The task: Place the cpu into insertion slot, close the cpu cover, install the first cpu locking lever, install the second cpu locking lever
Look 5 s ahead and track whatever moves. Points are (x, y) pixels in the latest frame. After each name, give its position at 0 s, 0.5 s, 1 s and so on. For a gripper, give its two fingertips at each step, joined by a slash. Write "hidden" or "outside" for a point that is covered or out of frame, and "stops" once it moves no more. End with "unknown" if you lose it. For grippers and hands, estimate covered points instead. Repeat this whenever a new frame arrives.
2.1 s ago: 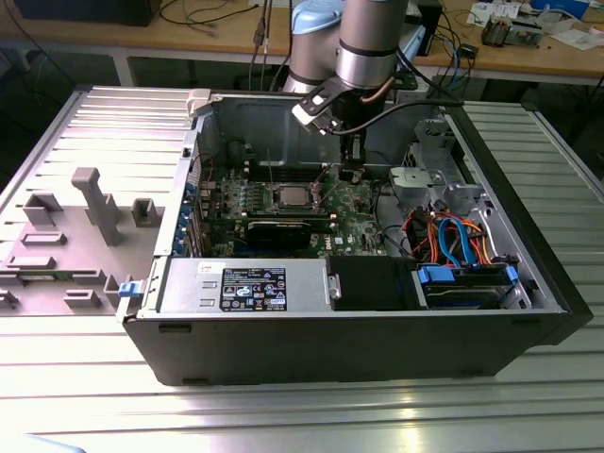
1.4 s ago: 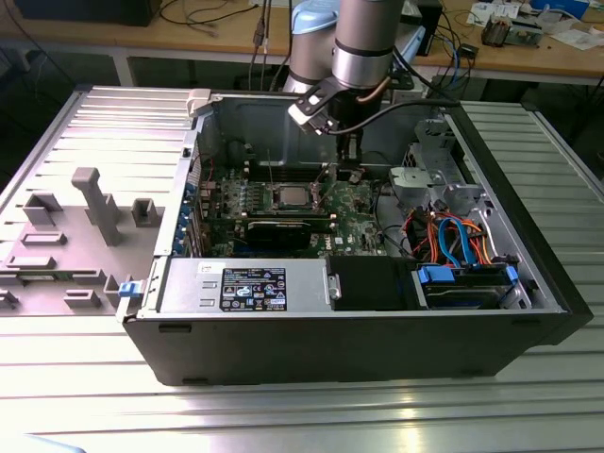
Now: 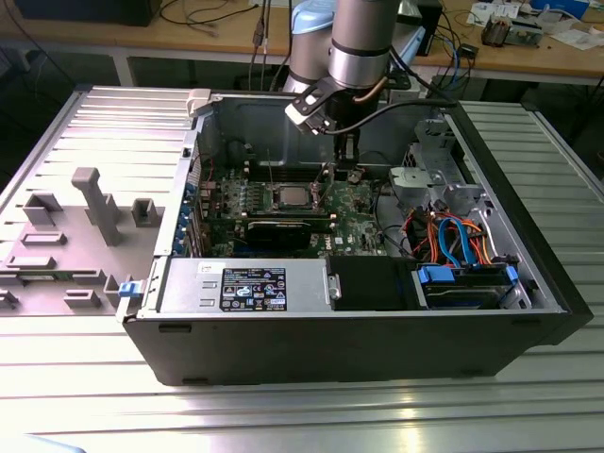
gripper: (340, 178)/(340, 178) (339, 178)/(339, 178) (339, 178)/(339, 178) (338, 178)/(338, 178) (336, 178)/(336, 178) (334, 178)/(334, 178) (332, 178)/(332, 178) stops

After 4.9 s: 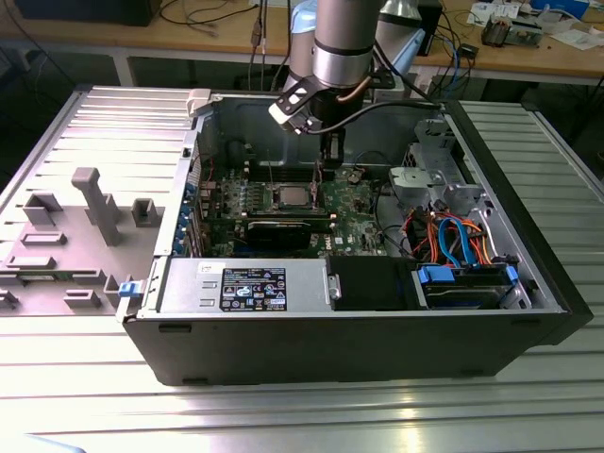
metal CPU socket cover: (314, 182) (304, 188) (294, 194) stops
metal CPU locking lever: (318, 189) (317, 189) (316, 189) (314, 189) (310, 190) (306, 191) (303, 192) stops
gripper: (327, 178)/(327, 178) (325, 178)/(325, 178) (324, 178)/(324, 178) (319, 178)/(319, 178) (307, 181)/(307, 181) (300, 183)/(300, 183) (296, 184)/(296, 184) (294, 185)/(294, 185) (292, 185)/(292, 185) stops

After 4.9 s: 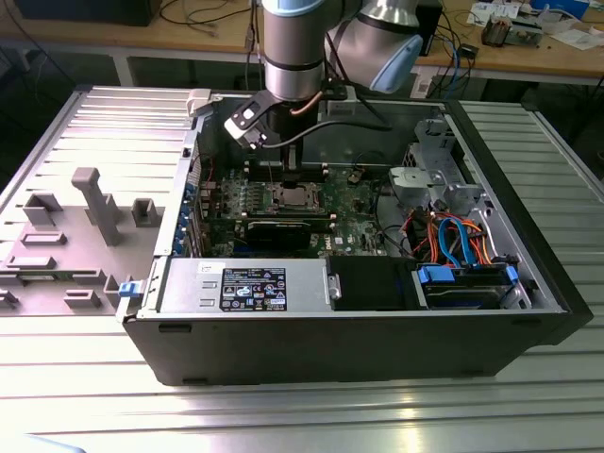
gripper: (290, 186)/(290, 186) (284, 189)/(283, 189) (278, 191)/(278, 191) (276, 194)/(276, 194) (276, 195)/(276, 195) (277, 191)/(277, 190) (294, 191)/(294, 191) stops

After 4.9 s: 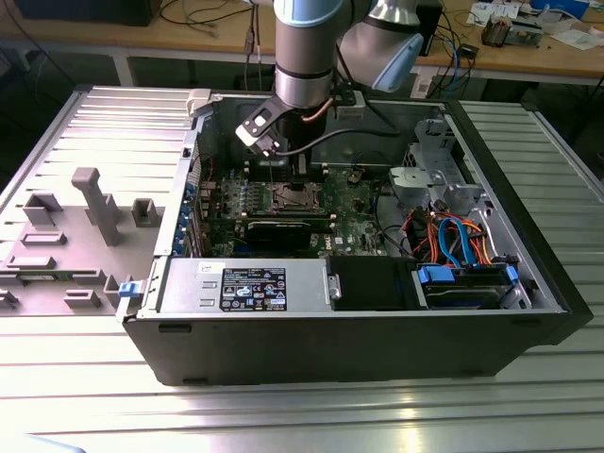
gripper: (297, 188)/(297, 188) (297, 183)/(297, 183) (297, 182)/(297, 181) (297, 181)/(297, 181) (298, 181)/(297, 181) (298, 178)/(298, 178) (298, 174)/(298, 173) stops

